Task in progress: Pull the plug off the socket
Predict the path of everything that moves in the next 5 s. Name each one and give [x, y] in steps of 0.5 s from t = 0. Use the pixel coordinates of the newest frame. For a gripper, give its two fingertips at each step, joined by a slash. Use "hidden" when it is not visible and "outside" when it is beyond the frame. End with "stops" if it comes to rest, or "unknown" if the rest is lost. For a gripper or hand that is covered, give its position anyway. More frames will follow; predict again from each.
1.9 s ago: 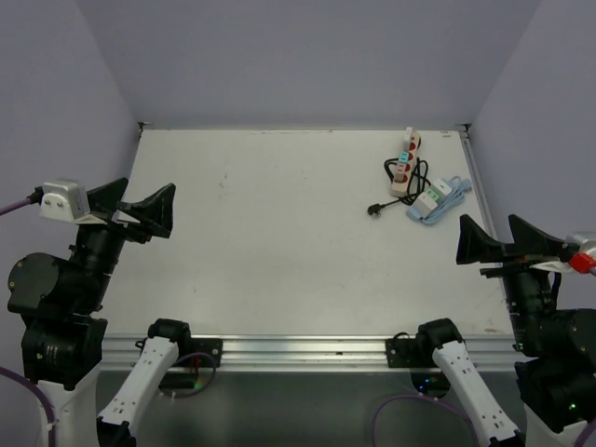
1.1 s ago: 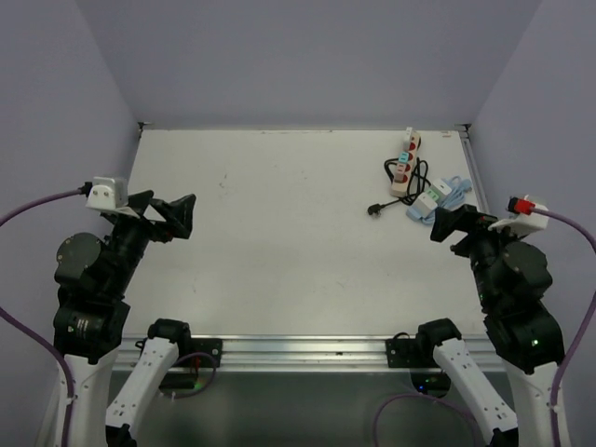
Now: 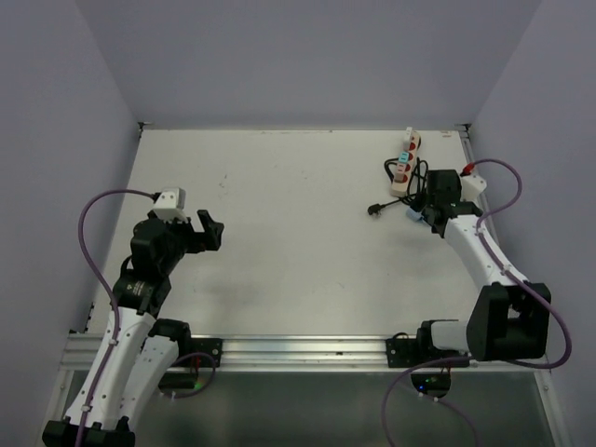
light blue power strip: [429, 201] [429, 201] [429, 201] [425, 216] [417, 234] [381, 253] [319, 259] [287, 261] [275, 262] stops
black cord plug: [374, 210] [374, 210] [374, 210] [374, 210] [374, 210] [374, 208] [368, 199] stops
robot's right gripper: [425, 209]/[451, 230] [412, 198]/[436, 217] [411, 208]/[429, 222] [415, 217]/[430, 228] [398, 246]/[415, 255] [362, 276]/[380, 279] [312, 283]/[330, 278] [283, 284]/[301, 278] [265, 289]/[293, 276] [261, 274]/[290, 259] [272, 276]/[298, 263]

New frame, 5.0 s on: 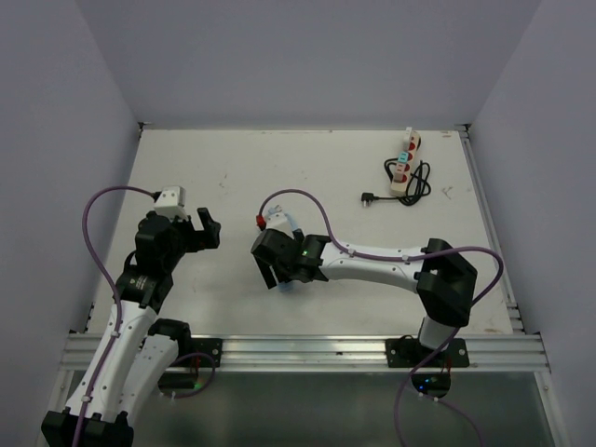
robot's left gripper: [187, 225]/[219, 224] [202, 236]/[230, 231] [223, 260]/[245, 249] [240, 256]/[259, 241] [253, 246]/[269, 233] [264, 240]/[268, 237] [261, 242]/[263, 241] [256, 247]/[259, 245] [255, 247]/[259, 245] [252, 251]/[264, 242] [258, 252]/[267, 244]
robot's right gripper: [272, 276]/[297, 263] [275, 276]/[293, 267] [281, 270]/[299, 265] [281, 269]/[298, 264] [282, 267]/[299, 263] [283, 267]/[299, 263] [282, 270]/[309, 264] [268, 253]/[296, 249] [267, 252]/[286, 250] stops

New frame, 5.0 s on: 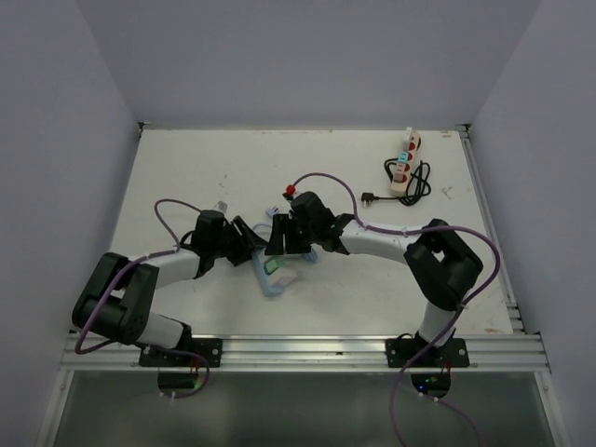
light blue power strip: [265, 267] [264, 267] [266, 270] [269, 267] [256, 266] [255, 266] [253, 268] stops
small white plug adapter: [277, 252] [277, 252] [277, 254] [279, 252] [294, 236] [308, 233] [344, 223] [350, 225] [352, 233] [353, 236] hidden
large white plug adapter: [283, 277] [283, 277] [286, 279] [288, 276] [275, 277] [274, 276] [272, 278] [271, 280] stops
robot's left gripper: [257, 253]/[268, 243] [259, 252]/[264, 248] [258, 254]/[263, 249] [259, 249]/[265, 245] [247, 251]/[253, 247] [247, 250]/[253, 246] [247, 252]/[253, 248] stops
robot's right gripper: [267, 253]/[283, 252] [269, 253]/[283, 252] [272, 254]/[287, 254] [276, 250]/[290, 250] [294, 233]/[308, 234] [300, 235]/[314, 235] [347, 208]/[363, 213] [340, 221]/[355, 227] [341, 232]/[361, 241] [350, 243]/[374, 249] [310, 250]/[333, 249]

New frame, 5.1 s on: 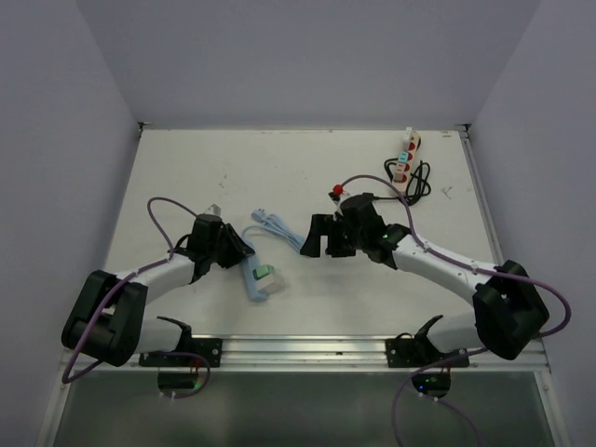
green plug adapter: [264, 272] [264, 273] [264, 273] [264, 274] [264, 274] [264, 274] [266, 274] [272, 269] [283, 260] [306, 245] [333, 250]
robot's right gripper: [301, 252]/[325, 251] [260, 266]/[282, 263] [256, 273]/[276, 272] [259, 273]/[270, 272] [259, 273]/[270, 272] [259, 273]/[270, 272] [263, 271]/[274, 271] [269, 270]/[279, 269] [273, 243]/[284, 244] [300, 244]/[312, 242] [338, 255]/[351, 253]

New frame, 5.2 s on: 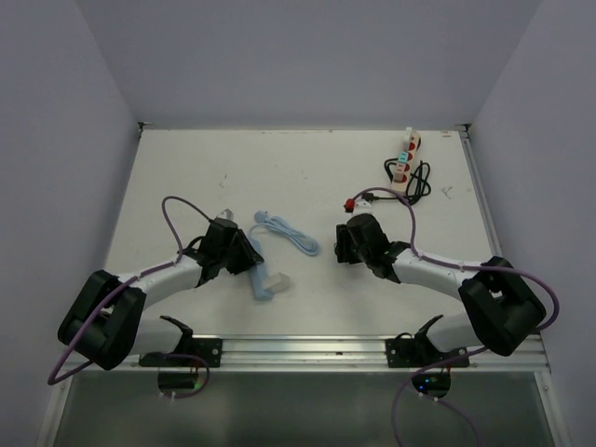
large white plug adapter: [277, 283] [277, 283] [277, 283] [277, 284] [277, 284] [278, 283] [279, 279] [280, 278] [290, 270] [312, 254] hidden
robot's left gripper: [255, 263]/[261, 260] [255, 264]/[261, 260] [254, 264]/[261, 260] [254, 264]/[261, 261] [255, 265]/[261, 261] [255, 268]/[268, 260] [259, 274]/[266, 270] [260, 273]/[266, 270] [265, 270]/[271, 266] [260, 272]/[266, 268] [259, 273]/[265, 269]
robot's right gripper: [337, 251]/[350, 248] [327, 251]/[355, 246] [291, 269]/[315, 265] [271, 281]/[294, 280] [270, 284]/[284, 284] [270, 282]/[284, 280] [270, 280]/[285, 277] [272, 278]/[287, 276] [282, 271]/[296, 270] [299, 253]/[313, 254] [360, 227]/[379, 230]

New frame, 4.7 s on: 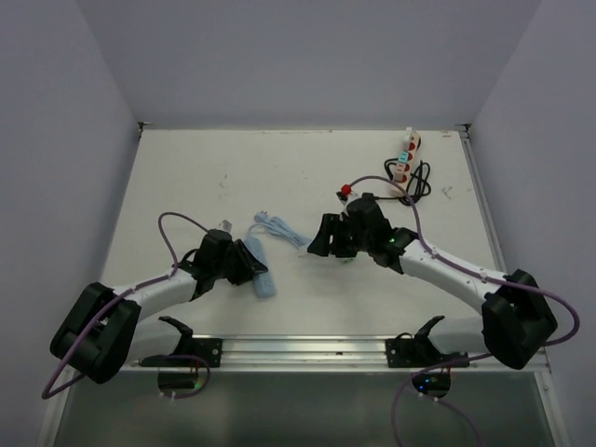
light blue power strip: [259, 267] [259, 267] [259, 267] [259, 267] [259, 269] [259, 269] [251, 245] [237, 203] [225, 175] [217, 171] [213, 170]
large white plug adapter: [318, 253] hidden hidden hidden hidden [373, 260] stops
robot's left gripper: [259, 273]/[265, 269] [259, 273]/[265, 269] [260, 273]/[265, 269] [260, 273]/[265, 269] [260, 274]/[265, 270] [259, 275]/[265, 271] [266, 259]/[271, 255] [251, 210]/[255, 205] [220, 177]/[224, 171] [203, 179]/[215, 157] [189, 188]/[206, 167]
robot's right gripper: [310, 249]/[326, 249] [380, 233]/[400, 237] [384, 240]/[404, 244] [375, 244]/[394, 248] [368, 253]/[386, 258] [355, 260]/[384, 269] [361, 251]/[391, 260] [366, 255]/[397, 262] [366, 258]/[398, 264] [367, 256]/[399, 262] [370, 247]/[403, 252]

